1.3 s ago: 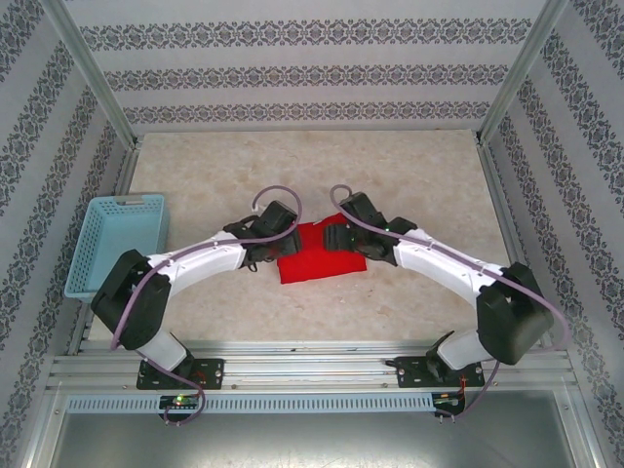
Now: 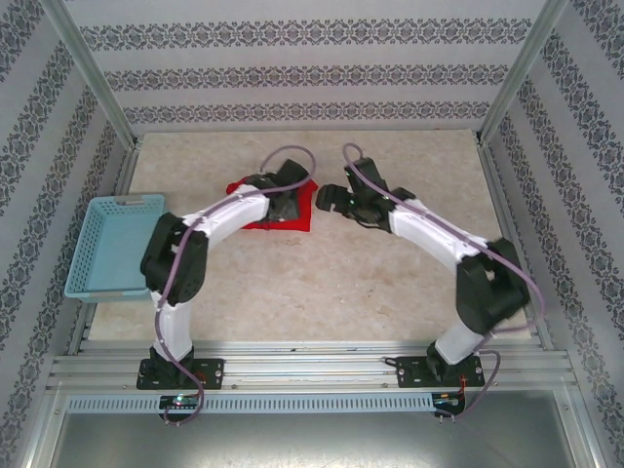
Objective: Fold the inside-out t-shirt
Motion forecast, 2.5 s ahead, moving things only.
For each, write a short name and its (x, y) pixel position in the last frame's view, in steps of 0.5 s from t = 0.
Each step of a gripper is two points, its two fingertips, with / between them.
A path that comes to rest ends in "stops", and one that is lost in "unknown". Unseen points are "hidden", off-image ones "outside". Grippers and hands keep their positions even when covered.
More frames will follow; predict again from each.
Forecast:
red t-shirt: (272, 204) (248, 191) (225, 177) (206, 167) stops
robot's left gripper: (262, 213)/(286, 210) (234, 203)/(256, 199) (196, 190)/(217, 184) (167, 210)/(201, 197) (181, 235)/(216, 234) (182, 223)/(216, 223)
robot's right gripper: (322, 200)/(349, 209) (362, 241)/(391, 249) (399, 253)/(431, 264) (409, 231)/(444, 241) (404, 222)/(438, 224) (406, 214)/(439, 216)

